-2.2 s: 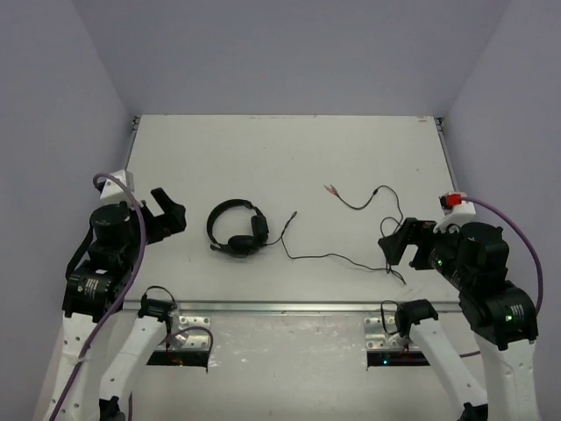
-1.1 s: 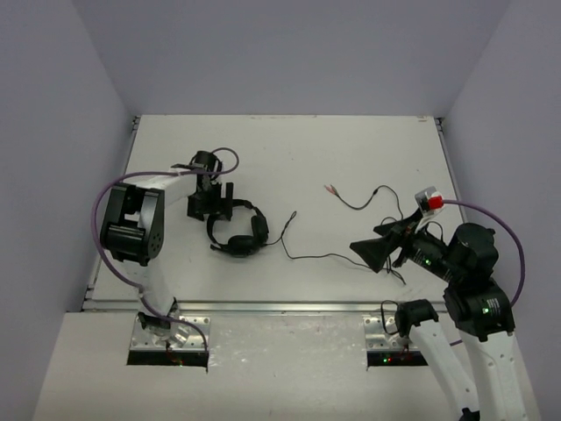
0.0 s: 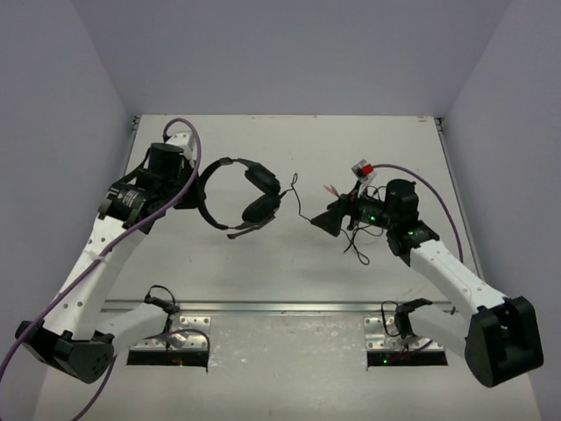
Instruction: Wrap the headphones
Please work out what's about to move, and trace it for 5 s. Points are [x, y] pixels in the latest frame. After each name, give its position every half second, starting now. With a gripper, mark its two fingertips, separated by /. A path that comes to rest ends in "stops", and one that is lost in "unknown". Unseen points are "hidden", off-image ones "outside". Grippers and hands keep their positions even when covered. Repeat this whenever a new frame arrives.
black headphones: [242, 196] [241, 189] [235, 161] [220, 119] [207, 108] [201, 119] [210, 138] [241, 165] [275, 201] [282, 226] [283, 234]
thin black headphone cable: [343, 216] [340, 215] [340, 217] [326, 207] [300, 205] [284, 217] [277, 225] [281, 225] [293, 237] stops
robot's left gripper: [203, 197]/[203, 197] [204, 195]/[204, 195] [191, 165]/[192, 165] [190, 143]/[190, 142] [192, 150]/[193, 149] [179, 151]/[179, 151] [187, 169]/[187, 168] [206, 185]/[207, 185] [248, 205]/[249, 205] [252, 216]/[252, 216] [253, 215]/[254, 216]
robot's right gripper: [311, 220]/[325, 207] [294, 219]/[297, 213] [303, 216]/[303, 216] [283, 232]/[283, 232] [258, 210]/[258, 210] [233, 251]/[233, 251] [227, 241]/[227, 241] [265, 195]/[265, 195] [308, 168]/[308, 168] [303, 169]/[303, 169] [309, 167]/[309, 167]

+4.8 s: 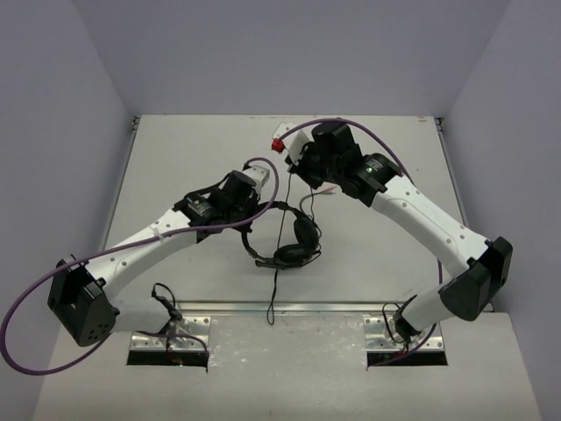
black headphones: [282, 236] [284, 232] [282, 219] [282, 200] [277, 175] [248, 120] [232, 74] [198, 90] [206, 110] [223, 131] [275, 174]
thin black headphone cable: [289, 237] [289, 236] [287, 232] [285, 223] [275, 218] [265, 200] [260, 190] [248, 216] [258, 210] [272, 209] [302, 224]
robot's left gripper: [250, 222]/[251, 222] [254, 213]/[255, 213] [249, 197]/[250, 197] [249, 173]/[249, 173] [240, 162]/[241, 162] [204, 126]/[205, 125] [181, 91]/[182, 91] [151, 113]/[152, 112] [164, 142]/[165, 142] [173, 142]/[174, 141] [245, 159]/[245, 159]
robot's right gripper: [298, 170]/[298, 170] [308, 172]/[308, 172] [291, 177]/[292, 175] [278, 185]/[282, 176] [241, 190]/[244, 184] [230, 212]/[230, 211] [253, 268]/[253, 268] [268, 291]/[268, 291] [278, 249]/[278, 249] [292, 244]/[292, 244] [291, 193]/[291, 193]

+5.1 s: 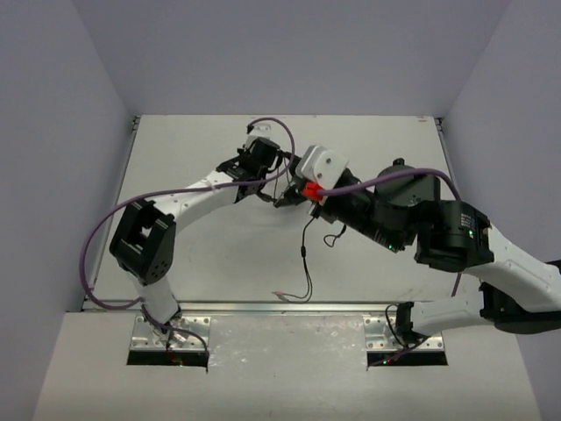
black headphones: [282, 180] [293, 203] [300, 220] [311, 230] [306, 240] [299, 242] [291, 224] [282, 189] [258, 139] [235, 90] [206, 79]
thin black headphone cable: [307, 226] [329, 184] [316, 180] [329, 185] [328, 196] [325, 199] [320, 187] [321, 169] [306, 142] [283, 129] [253, 149]
robot's left gripper: [248, 169]/[249, 169] [256, 191]/[257, 191] [268, 204]/[269, 204] [287, 216]/[287, 217] [277, 226]/[278, 227] [261, 220]/[261, 221] [243, 199]/[244, 200] [251, 176]/[252, 176] [237, 154]/[238, 154] [194, 96]/[195, 95] [162, 96]/[163, 95]
robot's right gripper: [294, 177]/[294, 177] [337, 114]/[337, 114] [312, 111]/[312, 111] [346, 96]/[346, 96] [358, 125]/[358, 125] [340, 131]/[340, 131] [349, 125]/[349, 125] [351, 124]/[351, 124] [353, 125]/[353, 125] [302, 149]/[302, 149] [269, 207]/[271, 205]

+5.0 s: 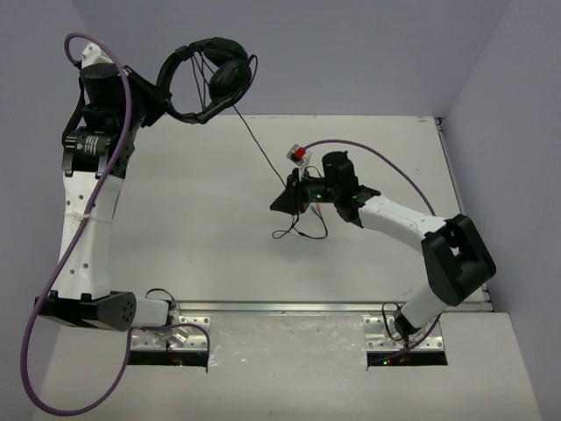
black headphones: [207, 79] [196, 80] [194, 95] [204, 130] [235, 163] [275, 185] [288, 195] [300, 213] [295, 221] [291, 215] [287, 187]
thin black headphone cable: [254, 149] [237, 153] [231, 165] [225, 189] [245, 199] [276, 188] [290, 188] [299, 200] [297, 207] [290, 206] [283, 180]
robot's left gripper: [163, 96]/[164, 95] [149, 94]/[150, 93] [146, 108]/[148, 107] [158, 140]/[159, 140] [190, 168]/[191, 167] [237, 178]/[238, 178] [247, 190]/[248, 191] [270, 205]/[271, 206] [266, 205]/[267, 205] [253, 193]/[254, 194] [243, 168]/[244, 168]
robot's right gripper: [270, 207]/[272, 204] [265, 229]/[265, 229] [263, 249]/[263, 249] [248, 264]/[248, 264] [241, 240]/[241, 240] [278, 145]/[278, 145] [315, 118]/[315, 118] [307, 130]/[307, 130] [320, 139]/[320, 139] [315, 146]/[319, 142] [303, 176]/[310, 168]

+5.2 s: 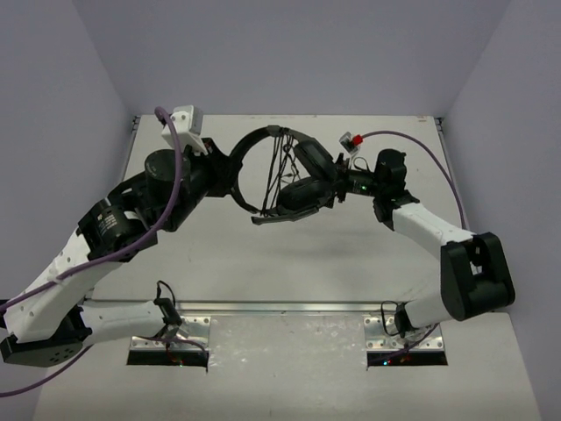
black headphones: [285, 175] [286, 167] [285, 164] [283, 163] [283, 162] [258, 99] [230, 66] [213, 100] [226, 150] [262, 195] [289, 237]
thin black headphone cable: [280, 168] [281, 167] [279, 170] [277, 164] [278, 160] [262, 130] [242, 121] [230, 150] [241, 167] [268, 178] [292, 205]
robot's left gripper: [237, 162]/[238, 162] [239, 156]/[240, 156] [238, 155]/[239, 155] [235, 154]/[237, 154] [236, 153]/[237, 153] [221, 121]/[222, 121] [180, 76]/[181, 75] [169, 103]/[170, 102] [179, 158]/[180, 158] [224, 182]/[225, 182] [261, 218]/[262, 219]
robot's right gripper: [303, 195]/[307, 185] [298, 187]/[307, 173] [266, 217]/[270, 196] [270, 195]/[283, 179] [271, 192]/[286, 178] [293, 206]/[293, 206] [292, 273]/[292, 273] [279, 285]/[279, 285] [276, 225]/[276, 225] [285, 115]/[285, 115] [331, 87]/[331, 87]

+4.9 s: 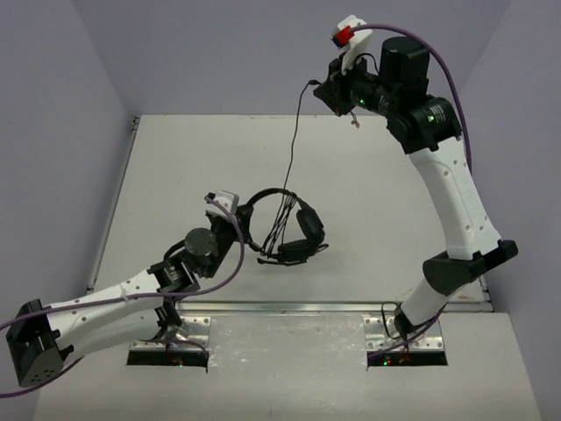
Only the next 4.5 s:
black headphones: [286, 228] [292, 243] [288, 226] [288, 226] [288, 192] [289, 111] [274, 115] [274, 141] [282, 170] [283, 182]
thin black headphone cable: [288, 197] [299, 211] [303, 199] [297, 202] [288, 184] [282, 135] [270, 146] [272, 163] [278, 181] [282, 186]
robot's left gripper: [251, 206]/[251, 207] [252, 211]/[253, 212] [245, 208]/[247, 208] [251, 204]/[252, 205] [242, 173]/[244, 174] [232, 103]/[234, 103] [217, 113]/[219, 112] [225, 153]/[227, 152] [241, 175]/[242, 174] [244, 179]/[245, 179]
robot's right gripper: [316, 91]/[316, 91] [346, 102]/[346, 102] [371, 97]/[371, 97] [350, 109]/[350, 109] [318, 157]/[318, 157] [274, 203]/[274, 203] [262, 213]/[262, 213] [264, 208]/[264, 208] [280, 186]/[280, 186] [290, 171]/[290, 171]

